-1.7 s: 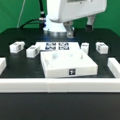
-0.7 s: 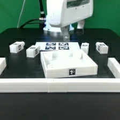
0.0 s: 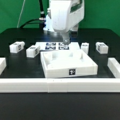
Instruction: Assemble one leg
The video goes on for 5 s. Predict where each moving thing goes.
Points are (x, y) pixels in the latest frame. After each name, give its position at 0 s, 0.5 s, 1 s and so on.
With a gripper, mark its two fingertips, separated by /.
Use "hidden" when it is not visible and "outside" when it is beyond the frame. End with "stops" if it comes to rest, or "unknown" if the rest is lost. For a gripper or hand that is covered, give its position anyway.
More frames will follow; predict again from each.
white square tabletop: (67, 63) (67, 63) (67, 63) (67, 63) (67, 63) (67, 63) (67, 63) (71, 65) (82, 68) (86, 69) (88, 70)
gripper: (68, 43)/(73, 38) (71, 49)/(67, 44) (70, 50)/(66, 45) (69, 54)/(65, 48) (67, 59)/(64, 52) (66, 57)/(65, 54) (65, 56)/(65, 55) (72, 57)/(72, 56) (80, 61)/(80, 60) (88, 62)/(88, 61) (88, 63)/(88, 61)

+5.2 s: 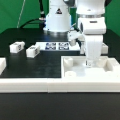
white table leg with tags: (102, 48) (102, 48) (102, 48) (102, 48) (102, 48) (102, 48) (102, 48) (102, 48) (102, 48) (102, 48) (101, 44)
gripper: (89, 64)/(87, 59) (90, 66)/(86, 58) (90, 51)/(89, 45) (89, 49)/(91, 43) (86, 47)/(99, 43) (92, 45)/(108, 43) (93, 44)/(109, 42) (94, 43)/(108, 41) (93, 45)/(107, 43) (94, 48)/(108, 47) (98, 48)/(104, 47)

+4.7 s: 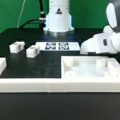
white table leg with tags: (102, 48) (101, 42) (100, 36) (101, 33) (103, 33) (105, 34) (106, 34) (107, 37) (111, 43) (116, 49) (116, 53)
gripper: (95, 49)/(107, 47) (98, 48)/(104, 47) (98, 45)/(105, 44) (98, 29)/(105, 29) (100, 32)/(106, 32) (101, 28)/(109, 27) (102, 29)/(110, 28) (102, 30)/(110, 29) (109, 34)/(117, 33) (113, 43)/outside (113, 45)/outside

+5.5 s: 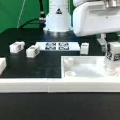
white table leg with tags: (113, 58) (113, 63) (114, 63) (114, 63) (114, 63) (114, 63) (114, 63) (114, 63) (113, 63) (112, 63) (112, 63)
gripper: (109, 50)/(118, 49) (109, 56)/(118, 54) (109, 56)/(118, 54) (104, 57)/outside (105, 49)/outside (105, 46)/outside (104, 51)/outside (104, 58)/outside (109, 57)/(119, 54) (108, 56)/(118, 55) (108, 55)/(119, 56)

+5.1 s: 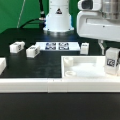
gripper: (109, 55)/(119, 56) (113, 54)/outside (104, 53)/outside (103, 56)/outside (104, 58)/outside (109, 57)/(119, 55) (108, 56)/(119, 57) (109, 55)/(118, 58) (108, 54)/(119, 59) (104, 54)/outside (103, 57)/outside

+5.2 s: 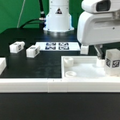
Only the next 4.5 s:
gripper: (104, 58)/outside (110, 58)/outside (109, 57)/outside (108, 57)/(119, 58) (108, 56)/(117, 59) (107, 55)/outside (102, 57)/outside (104, 59)/outside (108, 59)/outside (110, 59)/outside

